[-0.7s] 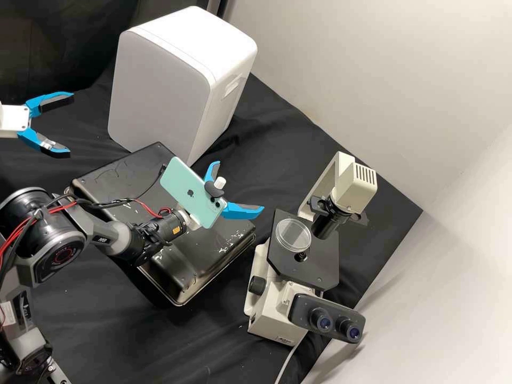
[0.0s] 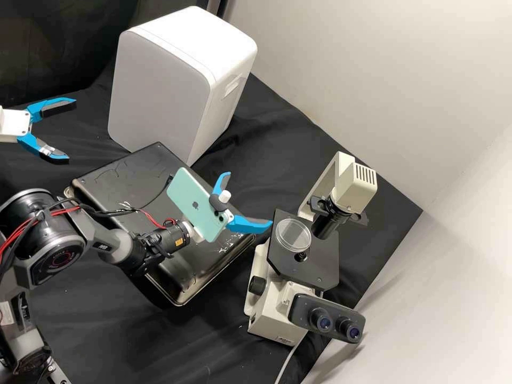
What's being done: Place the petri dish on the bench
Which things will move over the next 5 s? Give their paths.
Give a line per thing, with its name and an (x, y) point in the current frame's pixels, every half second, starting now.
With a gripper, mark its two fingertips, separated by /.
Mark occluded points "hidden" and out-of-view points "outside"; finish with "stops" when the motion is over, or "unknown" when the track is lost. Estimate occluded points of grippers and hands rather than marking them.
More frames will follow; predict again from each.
left gripper: (76, 101)/(69, 158) (78, 106)/(69, 165) (80, 111)/(71, 169) (82, 115)/(72, 172) (83, 118)/(74, 175) (83, 119)/(75, 176) (85, 119)/(76, 175) (86, 121)/(77, 177) (87, 123)/(79, 180) stops
right gripper: (230, 173)/(272, 223) (242, 188)/(281, 242) (253, 197)/(291, 252) (264, 202)/(301, 255) (274, 206)/(310, 258) (276, 203)/(314, 253) (274, 200)/(314, 247) (274, 200)/(314, 247) (273, 199)/(314, 245) (274, 199)/(314, 243) (276, 200)/(312, 238)

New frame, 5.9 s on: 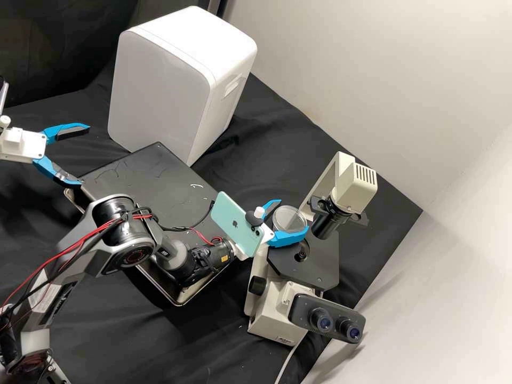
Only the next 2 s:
clear petri dish: (290, 222) (290, 222) (290, 230) (274, 236) (245, 232)
right gripper: (282, 201)/(309, 226) (282, 201)/(309, 226) (285, 209)/(308, 240) (270, 213)/(292, 247) (241, 210)/(264, 244)

